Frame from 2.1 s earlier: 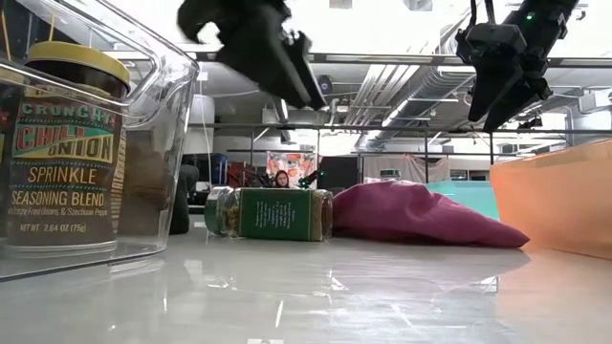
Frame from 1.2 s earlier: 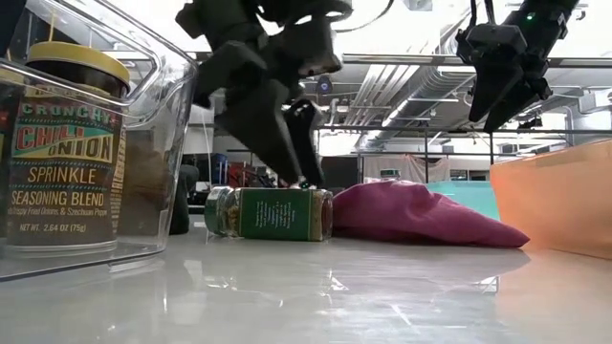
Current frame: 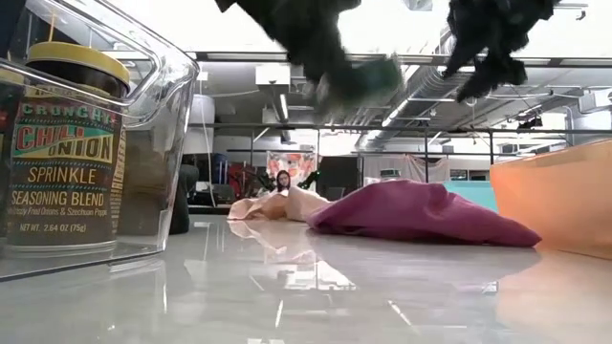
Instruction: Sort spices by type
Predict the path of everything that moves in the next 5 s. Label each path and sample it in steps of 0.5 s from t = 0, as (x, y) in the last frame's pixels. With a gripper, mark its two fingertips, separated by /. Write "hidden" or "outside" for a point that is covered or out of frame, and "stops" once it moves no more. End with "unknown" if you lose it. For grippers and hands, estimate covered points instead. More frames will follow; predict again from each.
green-label glass spice jar: (361, 84) hidden hidden hidden hidden (461, 60) (448, 58) (433, 56) (417, 53) (377, 48) (350, 44)
robot's left gripper: (363, 106)/(361, 99) outside outside outside outside (363, 37)/(374, 11) (382, 52)/(393, 38) (389, 61)/(401, 34) (409, 59)/(419, 32) (396, 63)/(400, 50) (335, 18)/(339, 4)
robot's right gripper: (445, 83)/(457, 102) outside/(403, 24) outside outside outside (477, 53)/(479, 77) (458, 88)/(456, 109) (448, 82)/(441, 101) (447, 78)/(436, 96) (446, 72)/(438, 92) (409, 19)/(410, 51)

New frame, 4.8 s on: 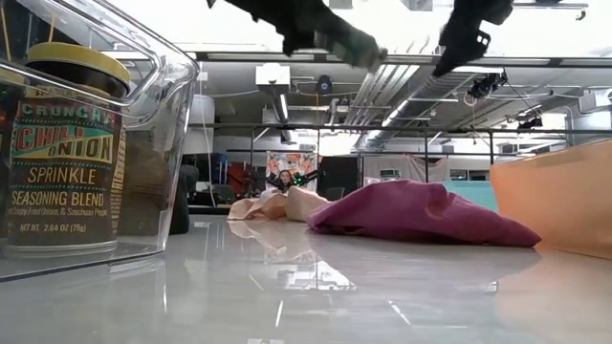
green-label glass spice jar: (350, 44) hidden hidden hidden hidden (462, 114) (439, 158) (428, 179) (430, 184) (430, 193) (430, 193)
robot's left gripper: (346, 49)/(350, 39) outside outside outside (329, 26)/outside (297, 69)/(304, 25) (294, 42)/outside (285, 13)/outside outside (263, 24)/outside (260, 36)/(269, 1)
robot's right gripper: (444, 48)/(439, 77) outside outside outside outside (455, 127)/(470, 131) (430, 181)/(446, 182) (419, 184)/(435, 185) (413, 184)/(439, 186) (416, 181)/(441, 184) (396, 132)/(418, 141)

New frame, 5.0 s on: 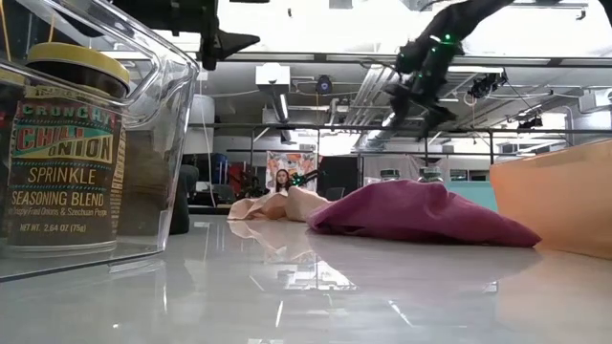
green-label glass spice jar: (430, 193) (430, 193) (430, 193) (430, 193) (430, 193) (430, 193) (429, 193) (423, 193) (421, 193) stops
green-label glass spice jar: (390, 194) (390, 194) (390, 194) (388, 186) (396, 152) (465, 145) (454, 174) (445, 179) (443, 185) (441, 191) (440, 194)
robot's left gripper: (260, 36)/(269, 1) (264, 46)/(268, 10) (264, 47)/(268, 12) (264, 50)/(268, 14) stops
robot's right gripper: (396, 132)/(418, 141) (377, 156)/(401, 160) (373, 172)/(399, 174) (380, 176)/(397, 177) (377, 121)/(391, 125) (454, 129)/(471, 128) (444, 157)/(459, 156) (433, 158)/(449, 160) (430, 174)/(447, 175) (426, 175)/(446, 176) (423, 168)/(445, 170)

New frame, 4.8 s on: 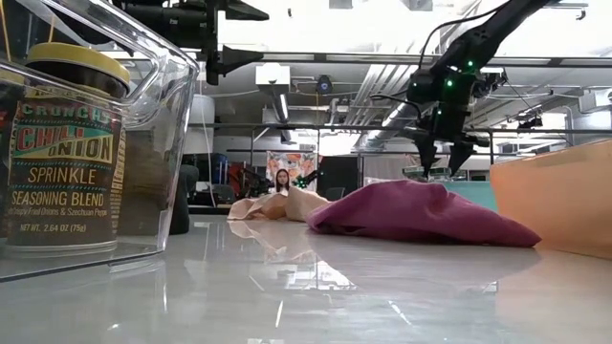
robot's left gripper: (264, 53)/(269, 19) (263, 54)/(269, 20) (268, 47)/(268, 9) (269, 46)/(264, 8) outside (199, 37)/(199, 37) (176, 81)/(176, 81) (174, 81)/(174, 81) (174, 81)/(174, 80) (163, 69)/(163, 68) (157, 54)/(157, 54)
robot's right gripper: (425, 174)/(448, 176) (423, 156)/(444, 158) (406, 133)/(425, 140) (436, 108)/(458, 121) (470, 98)/(484, 117) (465, 58)/(465, 58) (483, 36)/(483, 36) (468, 56)/(468, 56) (482, 108)/(482, 108) (488, 129)/(487, 129) (493, 73)/(492, 74)

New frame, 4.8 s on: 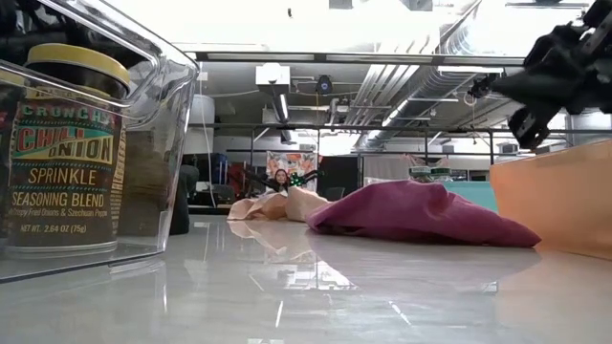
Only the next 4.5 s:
robot's left gripper: (157, 52)/(157, 52) (157, 54)/(157, 53) (158, 65)/(158, 65) (147, 75)/(147, 75) stops
robot's right gripper: (491, 92)/(491, 93) (493, 79)/(492, 80) stops

